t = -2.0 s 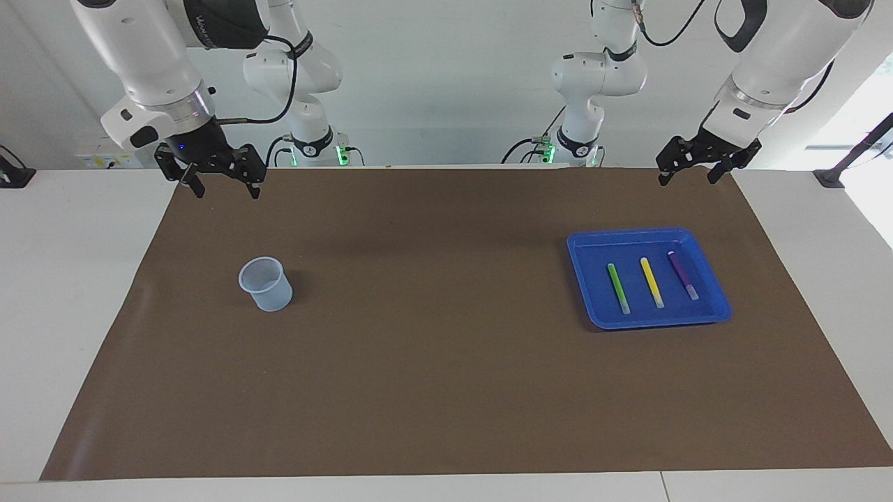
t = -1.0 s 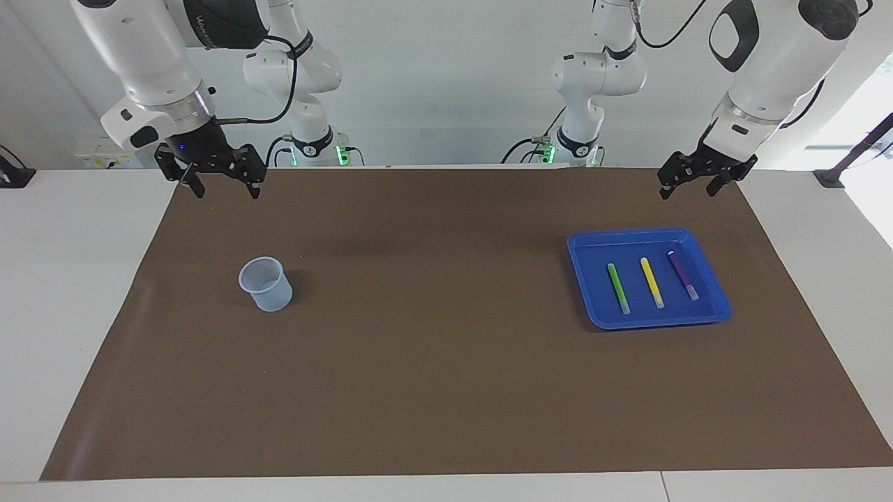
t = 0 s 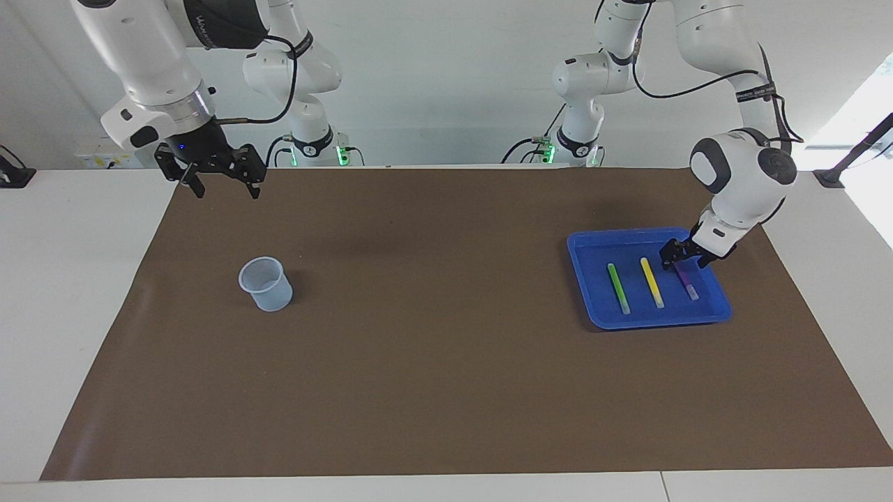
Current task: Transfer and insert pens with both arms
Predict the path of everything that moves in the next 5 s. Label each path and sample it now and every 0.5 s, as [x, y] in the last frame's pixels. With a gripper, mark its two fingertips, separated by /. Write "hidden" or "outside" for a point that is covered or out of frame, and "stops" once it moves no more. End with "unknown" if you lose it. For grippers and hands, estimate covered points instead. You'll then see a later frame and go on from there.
purple pen: [682, 275] [682, 275] [682, 275] [681, 276] [684, 269] [686, 255] [639, 234] [580, 209] [534, 196] [504, 194] [497, 193]
robot's left gripper: [668, 268]/[702, 266] [670, 279]/[698, 278] [674, 284]/[694, 283] [682, 286]/[689, 285] [688, 284]/[695, 284] [693, 266]/[699, 265] [645, 249]/[647, 245] [584, 219]/[583, 213] [536, 210]/[534, 203] [511, 205]/[508, 198] [503, 204]/[500, 197]
robot's right gripper: [203, 194]/[254, 194] [203, 194]/[254, 194] [203, 194]/[254, 194] [203, 194]/[254, 194] [203, 193]/[254, 194] [204, 193]/[255, 194] [229, 193]/[278, 189] [287, 186]/[330, 178] [388, 170]/[429, 164] [433, 177]/[476, 167] [454, 183]/[497, 172]

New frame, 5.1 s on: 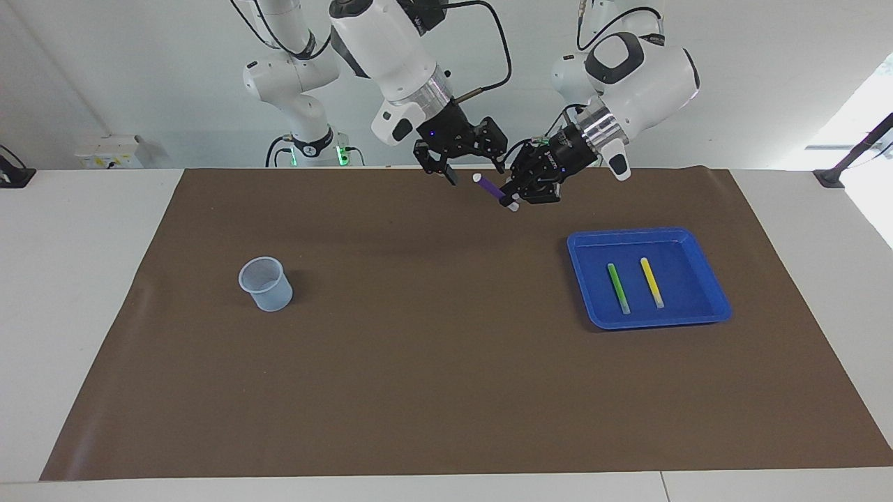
purple pen: [495, 192] [497, 194] [497, 194] [496, 193] [476, 205] [402, 239] [296, 248] [248, 264] [250, 277] stops
robot's left gripper: [503, 204]/[500, 197] [504, 205]/[501, 199] [504, 205]/[501, 198] [503, 204]/[500, 198] [510, 207]/[497, 180] [544, 218]/[527, 187] [586, 225]/[584, 200] [619, 233]/[634, 215] [643, 256]/[673, 250] [643, 281]/[674, 278] [644, 287]/[670, 285]
robot's right gripper: [458, 181]/[501, 170] [460, 185]/[504, 172] [471, 189]/[502, 180] [484, 188]/[492, 186] [473, 199]/[481, 197] [393, 236]/[402, 235] [283, 244]/[292, 243] [234, 260]/[243, 259] [236, 270]/[245, 268] stops

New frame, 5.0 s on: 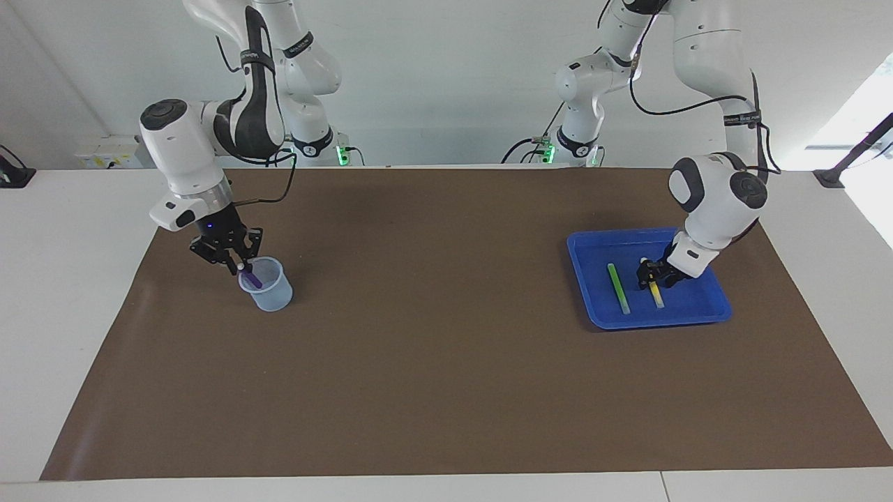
yellow pen: [652, 282] [653, 282] [655, 281] [654, 271] [651, 248] [623, 219] [564, 190] [497, 172] [475, 176] stops
robot's left gripper: [644, 288]/[670, 285] [648, 289]/[666, 288] [655, 290]/[661, 289] [662, 282]/[668, 282] [664, 262]/[670, 261] [630, 230]/[631, 225] [562, 192]/[562, 186] [499, 182]/[498, 176] [477, 185]/[474, 179] stops
robot's right gripper: [236, 273]/[249, 271] [212, 271]/[256, 265] [212, 247]/[258, 244] [207, 219]/[258, 220] [204, 210]/[255, 212] [204, 206]/[255, 208] [274, 198]/[321, 191] [383, 180]/[428, 168] [420, 177]/[465, 163] [433, 173]/[477, 158] [441, 176]/[476, 163]

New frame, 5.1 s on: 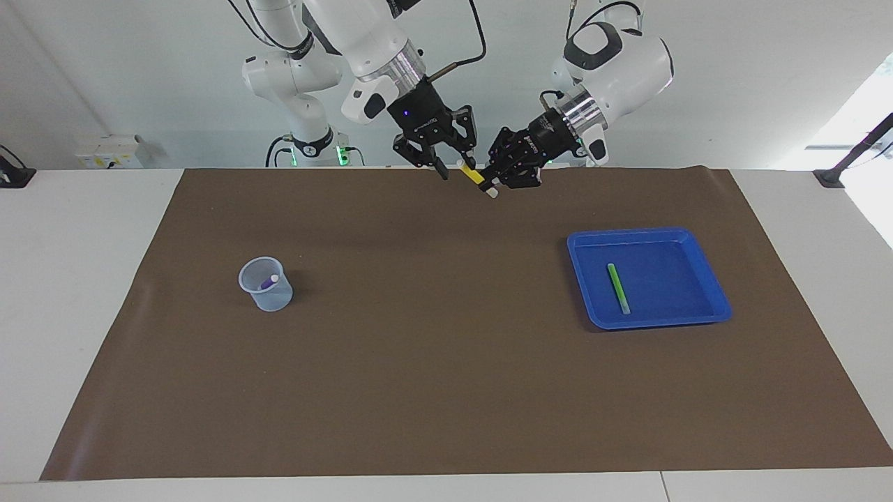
yellow pen: [477, 179] [476, 179] [447, 196] [370, 225] [284, 243] [253, 253] [254, 266] [258, 270] [262, 274] [271, 274] [275, 273]
robot's left gripper: [481, 188]/[478, 182] [481, 189]/[478, 183] [485, 194]/[474, 175] [512, 206]/[493, 171] [565, 217]/[553, 185] [606, 221]/[611, 195] [622, 242]/[647, 228] [610, 283]/[642, 275] [611, 292]/[643, 287] [614, 296]/[640, 292] [621, 298]/[631, 297]
robot's right gripper: [447, 176]/[474, 166] [462, 172]/[471, 169] [444, 186]/[452, 183] [356, 226]/[365, 224] [259, 235]/[268, 233] [236, 247]/[244, 244] [240, 257]/[248, 255] [246, 270]/[254, 269] [237, 271]/[261, 266] [220, 265]/[263, 256] [212, 244]/[259, 241]

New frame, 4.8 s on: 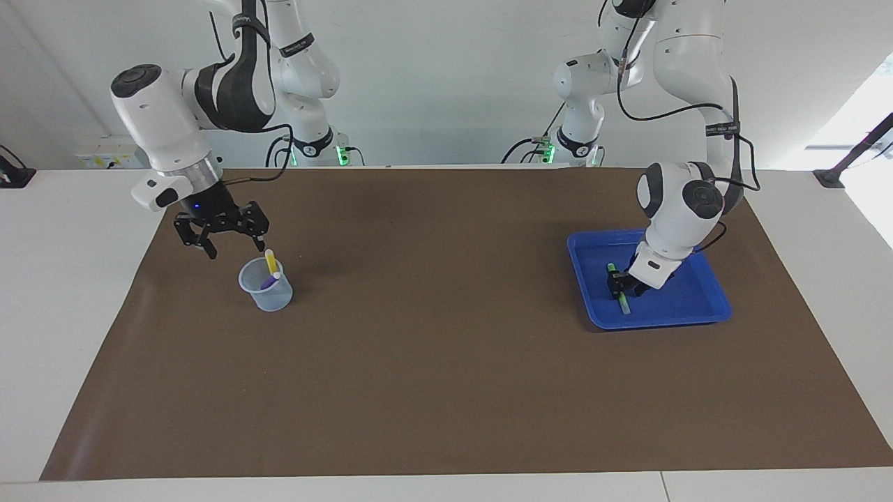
green pen: [618, 289] [623, 287] [630, 281] [632, 264] [614, 228] [554, 191] [490, 174] [447, 175] stops
robot's left gripper: [616, 297]/[638, 294] [622, 298]/[629, 297] [629, 294]/[636, 293] [632, 276]/[638, 275] [621, 243]/[625, 239] [559, 202]/[559, 196] [486, 186]/[485, 180] [453, 187]/[451, 181] stops
robot's right gripper: [215, 256]/[260, 249] [228, 230]/[277, 230] [245, 209]/[297, 208] [245, 202]/[297, 201] [225, 197]/[277, 199] [224, 188]/[276, 190] [217, 184]/[270, 186] [257, 175]/[305, 168] [350, 164]/[396, 150] [400, 173]/[446, 156] [410, 178]/[454, 161]

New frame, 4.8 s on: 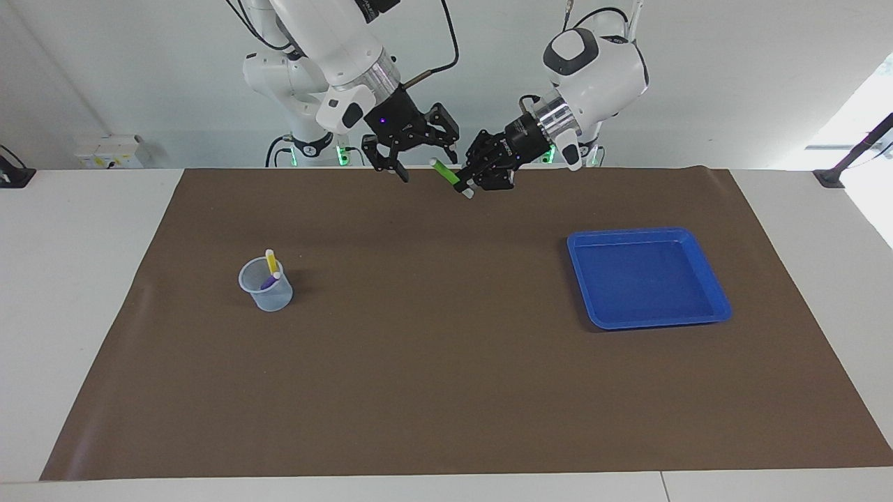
green pen: [452, 179] [453, 180] [451, 179] [426, 190] [346, 222] [277, 251] [259, 265] [252, 274] stops
robot's left gripper: [457, 189]/[454, 183] [458, 190]/[455, 184] [456, 190]/[453, 184] [466, 199]/[454, 174] [507, 219]/[487, 186] [556, 238]/[531, 206] [572, 242]/[545, 211] [573, 239]/[567, 213] [618, 221]/[633, 199] [668, 178]/[705, 167] [667, 155]/[711, 153]
robot's right gripper: [409, 178]/[454, 161] [423, 177]/[450, 167] [439, 171]/[448, 168] [429, 178]/[438, 175] [333, 216]/[342, 214] [246, 245]/[256, 243] [229, 255]/[238, 253] [244, 263]/[252, 261] [240, 267]/[261, 264] [216, 265]/[259, 259] [181, 232]/[231, 229]

